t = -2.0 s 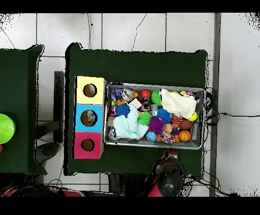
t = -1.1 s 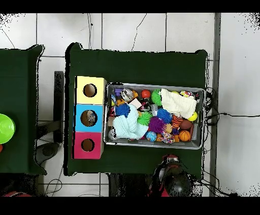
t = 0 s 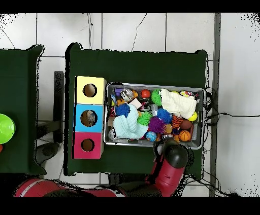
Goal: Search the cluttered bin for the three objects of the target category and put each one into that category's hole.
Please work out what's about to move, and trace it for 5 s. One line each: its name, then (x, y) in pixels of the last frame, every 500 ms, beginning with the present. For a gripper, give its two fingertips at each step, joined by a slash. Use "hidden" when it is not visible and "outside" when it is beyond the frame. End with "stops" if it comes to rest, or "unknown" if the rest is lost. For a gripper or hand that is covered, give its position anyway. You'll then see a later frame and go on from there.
purple spiky ball: (157, 125) (156, 124) (154, 122) (153, 121) (153, 120) (152, 116) (151, 113) hidden hidden hidden (156, 121)
gripper: (166, 136)/(168, 143) (163, 129)/(165, 136) (160, 125)/(162, 133) (159, 124)/(160, 132) (158, 125)/(160, 132) (156, 120)/(157, 128) (152, 115)/(153, 123) (150, 109)/(150, 117) (149, 103)/(149, 111) (142, 96)/(142, 104) (133, 90)/(132, 98)

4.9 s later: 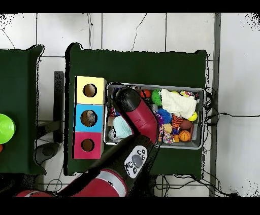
gripper: (134, 91)/(134, 99) (125, 88)/(123, 96) (118, 93)/(114, 100) (123, 99)/(117, 104) (131, 103)/(124, 108) (131, 103)/(124, 108) (123, 99)/(116, 103) (119, 96)/(111, 99) (120, 96)/(113, 99) (121, 99)/(114, 102) (119, 100)/(112, 102)

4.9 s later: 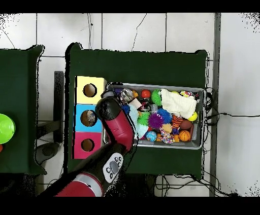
crushed silver can: (127, 95) (129, 95) (130, 94) (132, 94) (134, 94) stops
gripper: (119, 100)/(112, 103) (121, 98)/(114, 99) (121, 97)/(114, 99) (118, 98)/(116, 98) (119, 98)/(117, 99) (117, 98)/(116, 98) (111, 94)/(110, 94) (110, 94)/(108, 94) (107, 97)/(106, 97) (107, 104)/(106, 105) (102, 113)/(100, 113)

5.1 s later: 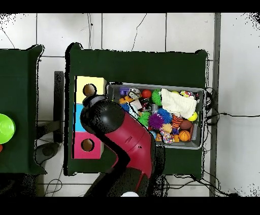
gripper: (100, 115)/(99, 116) (97, 130)/(96, 131) (103, 136)/(102, 137) (107, 136)/(106, 137) (106, 136)/(105, 137) (103, 131)/(101, 132) (101, 126)/(100, 127) (99, 122)/(98, 123) (94, 118)/(93, 119) (89, 118)/(88, 119) (86, 126)/(85, 127)

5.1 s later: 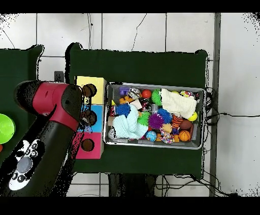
blue and white snack packet: (87, 129) (93, 129) (97, 130) (100, 128) (94, 124) (89, 119) (90, 117) (90, 118) (92, 121) (91, 120) (89, 119)
gripper: (87, 128)/(86, 129) (95, 132)/(94, 133) (99, 132)/(98, 133) (102, 130)/(101, 131) (99, 125)/(98, 126) (90, 119)/(89, 120) (89, 120)/(88, 121) (89, 122)/(88, 123) (93, 125)/(91, 126) (90, 122)/(89, 123) (88, 119)/(87, 120)

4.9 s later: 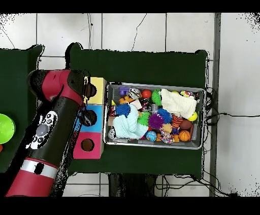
gripper: (87, 119)/(86, 120) (90, 119)/(89, 121) (92, 117)/(87, 123) (91, 117)/(85, 123) (89, 117)/(83, 123) (92, 118)/(84, 125) (112, 103)/(104, 108) (138, 111)/(129, 116) (137, 128)/(130, 134) (138, 135)/(132, 142) (151, 148)/(145, 154)

